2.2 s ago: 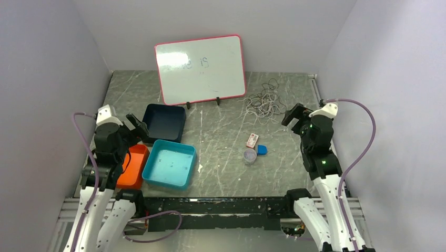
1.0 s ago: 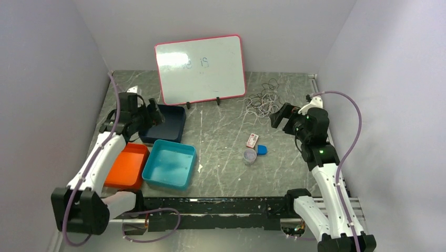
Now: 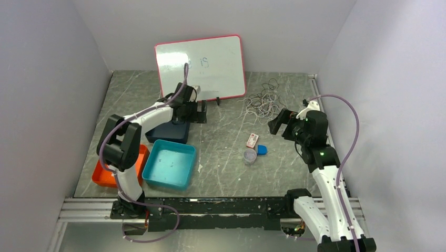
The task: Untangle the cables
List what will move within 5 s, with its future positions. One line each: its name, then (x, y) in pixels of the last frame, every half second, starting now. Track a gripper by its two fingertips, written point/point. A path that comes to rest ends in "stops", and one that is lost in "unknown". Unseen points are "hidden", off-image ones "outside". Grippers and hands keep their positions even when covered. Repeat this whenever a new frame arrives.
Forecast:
dark navy tray: (169, 124) (198, 126) (210, 126) (210, 125) (210, 125) (210, 125) (210, 125) (210, 125) (211, 125) (213, 124) (215, 123)
teal tray: (169, 164) (169, 164) (169, 164) (169, 164) (169, 164) (169, 164) (169, 164) (169, 161) (167, 152) (169, 137) (171, 132)
orange tray: (120, 165) (120, 165) (120, 165) (120, 165) (120, 165) (121, 165) (122, 166) (122, 163) (121, 158) (120, 151) (125, 140)
robot's left gripper: (190, 121)/(207, 123) (222, 121)/(238, 125) (215, 114)/(233, 119) (159, 154)/(178, 146) (140, 159)/(160, 148) (138, 151)/(157, 143) (141, 153)/(161, 147) (147, 146)/(158, 143) (143, 141)/(148, 139) (141, 133)/(143, 133) (144, 123)/(153, 120)
robot's right gripper: (269, 123)/(288, 127) (275, 122)/(294, 127) (276, 124)/(295, 129) (272, 124)/(290, 129) (266, 125)/(283, 128) (264, 124)/(280, 126) stops

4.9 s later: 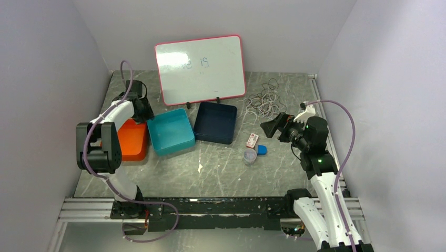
teal tray: (171, 132) (171, 132) (171, 132) (171, 128) (179, 128) (181, 128) stops
orange tray: (125, 140) (126, 142) (129, 145) (132, 144) (138, 136) (141, 133) stops
robot's left gripper: (145, 122)/(152, 120) (145, 142)/(155, 137) (148, 143)/(153, 141) (150, 136)/(151, 136) (158, 134)/(160, 134) (161, 132)/(162, 132) (162, 132)/(164, 132) (162, 131)/(164, 131) (159, 126)/(167, 125) (153, 118)/(163, 116) (148, 124)/(161, 122)
robot's right gripper: (262, 124)/(278, 126) (262, 124)/(277, 126) (262, 124)/(278, 126) (262, 124)/(277, 127) (260, 126)/(275, 128) (240, 137)/(256, 137) (231, 131)/(248, 131) (224, 122)/(240, 120) (225, 119)/(241, 116) (248, 105)/(267, 107) (253, 119)/(266, 120)

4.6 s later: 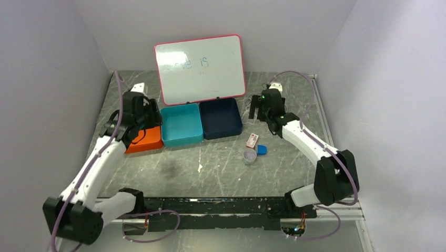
thick white cable: (263, 106) (263, 106) (263, 106) (262, 106) (264, 105) (265, 106) (264, 105) (267, 97) (275, 76) (271, 79) (274, 75)
robot's left gripper: (151, 120)/(162, 118) (148, 125)/(161, 123) (147, 124)/(161, 122) (152, 124)/(166, 122) (162, 118)/(178, 118) (196, 109)/(211, 117) (205, 101)/(221, 110) (212, 95)/(227, 106) (207, 101)/(221, 113) (238, 106)/(249, 119) (260, 103)/(270, 115)
robot's right gripper: (252, 111)/(270, 113) (253, 119)/(263, 121) (254, 119)/(257, 120) (256, 112)/(256, 112) (270, 103)/(270, 103) (271, 101)/(271, 101) (271, 104)/(271, 104) (271, 92)/(271, 92) (290, 58)/(290, 58) (279, 65)/(279, 65) (285, 60)/(285, 60)

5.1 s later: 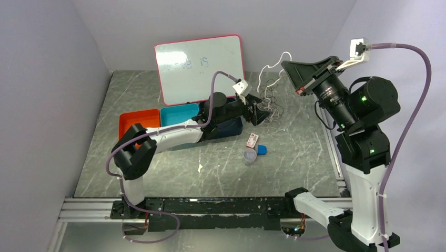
thick white cable: (274, 76) (270, 79) (262, 104) (252, 123) (240, 129) (238, 129) (234, 131) (233, 131) (231, 128) (221, 122) (210, 113)
thin white cable: (268, 112) (266, 115) (262, 119) (257, 122) (250, 125) (249, 125) (252, 125) (253, 124) (254, 123) (258, 120) (260, 119)
robot's left gripper: (263, 102)/(273, 114) (274, 110)/(276, 112) (263, 114)/(263, 114) (250, 112)/(250, 113) (246, 113)/(246, 113) (243, 114)/(244, 114) (243, 118)/(243, 119) (243, 117)/(244, 117) (244, 117)/(244, 117) (236, 111)/(236, 111) (218, 89)/(218, 89)
robot's right gripper: (284, 61)/(284, 61) (282, 64)/(282, 64) (290, 81)/(290, 81) (268, 128)/(268, 129) (251, 143)/(260, 143) (254, 132)/(266, 131) (246, 125)/(256, 121) (234, 126)/(242, 118) (233, 115)/(237, 112) (242, 107)/(245, 106) (246, 114)/(251, 113)

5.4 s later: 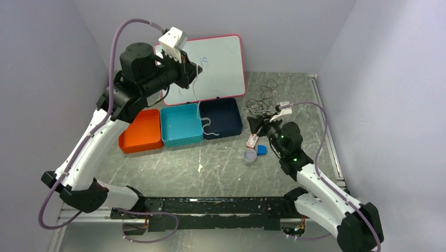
thick white cable: (201, 104) (198, 98) (196, 91) (194, 85) (203, 94) (211, 103) (218, 112) (221, 117) (222, 121) stops
robot's left gripper: (202, 68)/(202, 68) (188, 41)/(188, 41) (194, 40)/(194, 40) (203, 32)/(203, 32) (208, 26)/(208, 26) (224, 56)/(224, 56) (234, 85)/(234, 85) (231, 108)/(231, 108) (222, 112)/(225, 113) (209, 101)/(214, 104) (190, 126)/(195, 128)
robot's right gripper: (248, 117)/(256, 115) (252, 126)/(261, 124) (252, 129)/(262, 128) (252, 132)/(261, 130) (251, 133)/(261, 131) (251, 133)/(261, 132) (251, 134)/(262, 132) (251, 134)/(261, 133) (251, 135)/(261, 134) (254, 135)/(265, 135) (256, 131)/(267, 133)

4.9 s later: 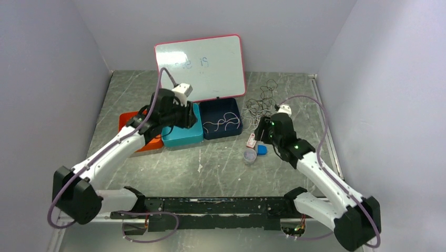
robot's left gripper: (191, 118)/(197, 120) (192, 133)/(196, 134) (193, 133)/(196, 134) (197, 129)/(200, 130) (197, 129)/(200, 131) (196, 131)/(200, 132) (196, 132)/(199, 133) (204, 133)/(208, 135) (225, 121)/(230, 126) (241, 113)/(246, 119) (254, 116)/(259, 121)
robot's right gripper: (256, 131)/(267, 133) (261, 131)/(268, 133) (265, 131)/(265, 131) (270, 117)/(271, 118) (261, 133)/(269, 135) (260, 134)/(267, 137) (266, 133)/(266, 133) (274, 113)/(274, 113) (283, 93)/(283, 93) (282, 93)/(282, 93) (280, 95)/(280, 95)

